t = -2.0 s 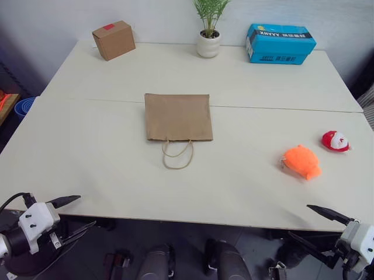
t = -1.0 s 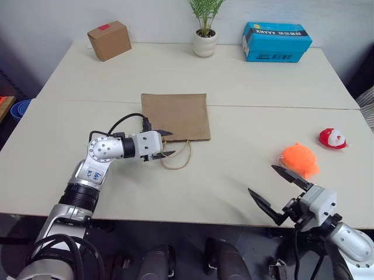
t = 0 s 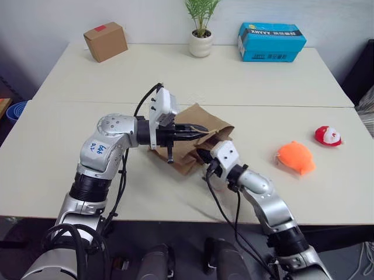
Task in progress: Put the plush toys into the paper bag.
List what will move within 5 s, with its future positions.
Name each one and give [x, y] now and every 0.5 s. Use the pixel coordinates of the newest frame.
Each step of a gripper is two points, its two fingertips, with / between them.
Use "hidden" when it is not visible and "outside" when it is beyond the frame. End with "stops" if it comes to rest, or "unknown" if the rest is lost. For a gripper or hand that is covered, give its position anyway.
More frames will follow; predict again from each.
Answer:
brown paper bag: [188, 140] [182, 139] [183, 143] [189, 145] [186, 147] [186, 147] [183, 147] [181, 147] [182, 149] stops
orange plush toy: [295, 157] [295, 157] [295, 157] [299, 159] [295, 157] [283, 156] [232, 155] [189, 153] stops
left gripper: [209, 130]/[208, 133] [209, 94]/[208, 97] [210, 100]/[209, 103] [209, 115]/[209, 118] [209, 123]/[208, 127] [206, 122]/[205, 125] [208, 122]/[208, 125] [212, 123]/[212, 127] [202, 119]/[202, 123] [203, 122]/[202, 125] [201, 122]/[201, 125]
right gripper: [198, 149]/[196, 150] [192, 147]/[190, 149] [191, 154]/[189, 156] [283, 172]/[260, 186] [322, 161]/[293, 176] [287, 153]/[279, 161] [233, 150]/[229, 158] [188, 151]/[185, 157] [275, 150]/[257, 170] [353, 146]/[321, 153] [333, 132]/[315, 136]

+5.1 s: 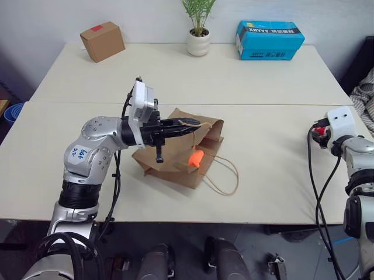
brown paper bag: [179, 149] [177, 146] [174, 141] [172, 142] [172, 145] [178, 145] [194, 141] [207, 138] [210, 137] [210, 139] [212, 150]
orange plush toy: [188, 155] [186, 153] [183, 151] [179, 152] [175, 156] [177, 155] [189, 149] [198, 144] [202, 144] [200, 143] hidden
red and white plush toy: [325, 134] [272, 138] [205, 143] [187, 143] [186, 145] [186, 146] hidden hidden hidden hidden hidden
left gripper: [201, 123]/[200, 125] [194, 125]/[194, 128] [187, 128]/[186, 130] [184, 128]/[184, 131] [185, 126]/[184, 129] [184, 119]/[184, 123] [182, 105]/[182, 112] [173, 100]/[176, 112] [155, 124]/[162, 148] [186, 128]/[196, 149] [189, 147]/[191, 150]
right gripper: [329, 129]/[314, 132] [272, 134]/[264, 138] [204, 139]/[200, 144] [193, 147]/[189, 153] [206, 160]/[199, 168] [206, 164]/[201, 171] [213, 146]/[210, 153] [231, 134]/[228, 145] [279, 149]/[271, 178] [281, 164]/[266, 195] [284, 168]/[268, 201]

